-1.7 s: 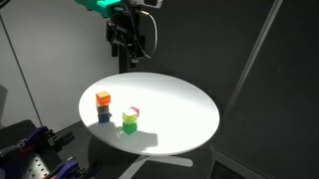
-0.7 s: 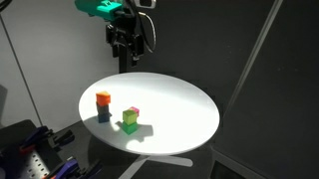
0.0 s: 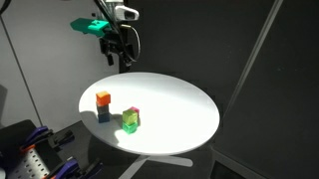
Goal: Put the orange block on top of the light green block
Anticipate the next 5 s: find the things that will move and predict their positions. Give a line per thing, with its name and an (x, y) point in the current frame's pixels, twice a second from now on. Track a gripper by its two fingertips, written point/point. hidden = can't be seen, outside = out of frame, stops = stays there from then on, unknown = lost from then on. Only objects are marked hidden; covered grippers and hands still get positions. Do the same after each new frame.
gripper: (127, 72)/(112, 66) (118, 78)/(107, 71) (112, 82)/(103, 76) (110, 87)/(101, 80) (111, 94)/(101, 89) (109, 94)/(99, 90) (109, 93)/(99, 89) (110, 94)/(100, 89) (110, 94)/(99, 89) (109, 95)/(99, 90) (110, 96)/(100, 92)

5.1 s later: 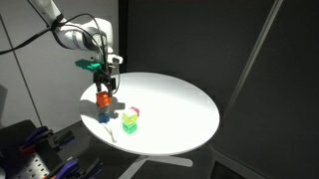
orange block: (103, 98) (103, 99) (103, 99) (102, 94) (99, 88) (102, 84) (109, 83) (116, 81) (123, 85) (129, 90) (130, 95)
gripper: (110, 97)/(100, 92) (110, 99)/(100, 94) (108, 100)/(102, 97) (107, 95)/(101, 92) (104, 88)/(98, 86) (104, 85)/(96, 83) (109, 82)/(101, 79) (121, 82)/(112, 79) (131, 85)/(123, 83) (135, 91)/(126, 89) (136, 96)/(128, 94)

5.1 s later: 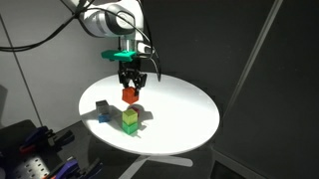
orange block: (130, 95) (130, 96) (130, 100) (130, 103) (130, 105) stops
gripper: (136, 96)/(128, 94) (136, 97)/(128, 95) (135, 100)/(127, 98) (136, 103)/(128, 101) (136, 105)/(128, 103) (136, 107)/(128, 105) (136, 107)/(128, 105) (136, 108)/(128, 105) (139, 107)/(126, 103) (140, 102)/(126, 98) (137, 91)/(122, 88)

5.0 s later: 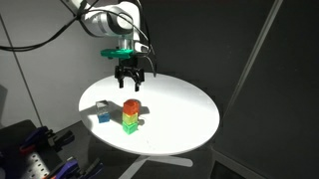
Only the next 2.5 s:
gripper: (137, 91)/(122, 88) (129, 86)/(116, 83) (116, 83)/(103, 78) (106, 74)/(91, 70) (96, 63)/(81, 59) (86, 57)/(69, 52)

